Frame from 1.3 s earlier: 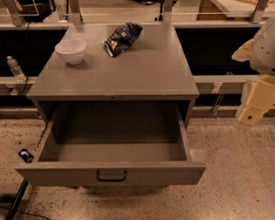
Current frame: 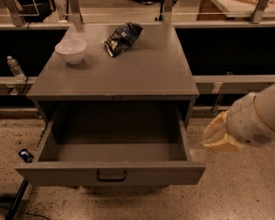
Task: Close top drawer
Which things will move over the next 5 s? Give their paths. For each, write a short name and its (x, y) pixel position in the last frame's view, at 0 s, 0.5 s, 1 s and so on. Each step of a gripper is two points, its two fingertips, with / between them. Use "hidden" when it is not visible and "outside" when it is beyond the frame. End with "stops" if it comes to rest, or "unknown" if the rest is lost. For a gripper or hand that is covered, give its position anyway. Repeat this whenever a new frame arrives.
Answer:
grey top drawer with black handle: (113, 145) (113, 145) (113, 145) (113, 145) (113, 145) (113, 145) (113, 144) (114, 137) (115, 131) (115, 126) (115, 123)
robot gripper with yellow fingers: (203, 138)/(205, 145) (189, 156)/(191, 161) (180, 168)/(182, 173) (173, 176)/(175, 181) (166, 180)/(168, 185) (160, 182)/(161, 186) (156, 179)/(157, 183) (150, 166)/(151, 170) (148, 155)/(148, 159) (148, 146)/(148, 150) (151, 139)/(152, 143)

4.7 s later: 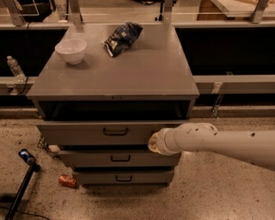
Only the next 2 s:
robot gripper with yellow fingers: (149, 143)/(150, 147) (152, 138)/(153, 141) (154, 136)/(154, 140) (155, 144)/(155, 147) (153, 149)/(155, 153)

